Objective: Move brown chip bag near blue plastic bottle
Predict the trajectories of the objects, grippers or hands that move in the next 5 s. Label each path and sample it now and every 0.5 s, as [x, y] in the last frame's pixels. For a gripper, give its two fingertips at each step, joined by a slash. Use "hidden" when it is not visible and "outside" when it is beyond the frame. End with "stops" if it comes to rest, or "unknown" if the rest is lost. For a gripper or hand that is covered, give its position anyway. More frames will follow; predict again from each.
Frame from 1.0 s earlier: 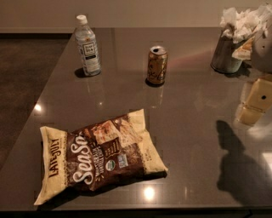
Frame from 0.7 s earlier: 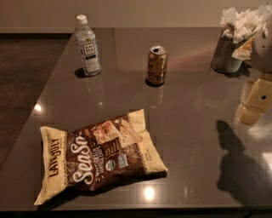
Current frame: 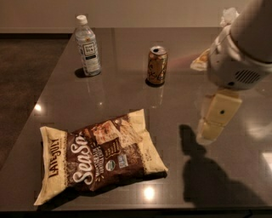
brown chip bag: [100, 155] [100, 155] [100, 155] [100, 155] [100, 155] [99, 150] [95, 135] [91, 119] [84, 91] [79, 78] [78, 77]
robot gripper: [204, 142]/[192, 66] [175, 159]/[159, 82] [153, 169]/[137, 92] [143, 174]/[128, 101] [135, 177]/[122, 111] [130, 171]/[119, 117] [124, 150]/[117, 114] [119, 129]/[116, 111] [110, 100]/[110, 90] [101, 87]/[102, 79] [96, 86]/[99, 79]

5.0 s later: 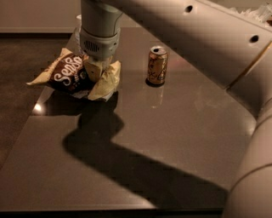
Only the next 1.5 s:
brown chip bag: [78, 77] [77, 83] [77, 86] [78, 88]
robot gripper: [96, 86]/[99, 79] [92, 92]/[96, 84] [89, 96]/[96, 84] [86, 100]/[97, 82]

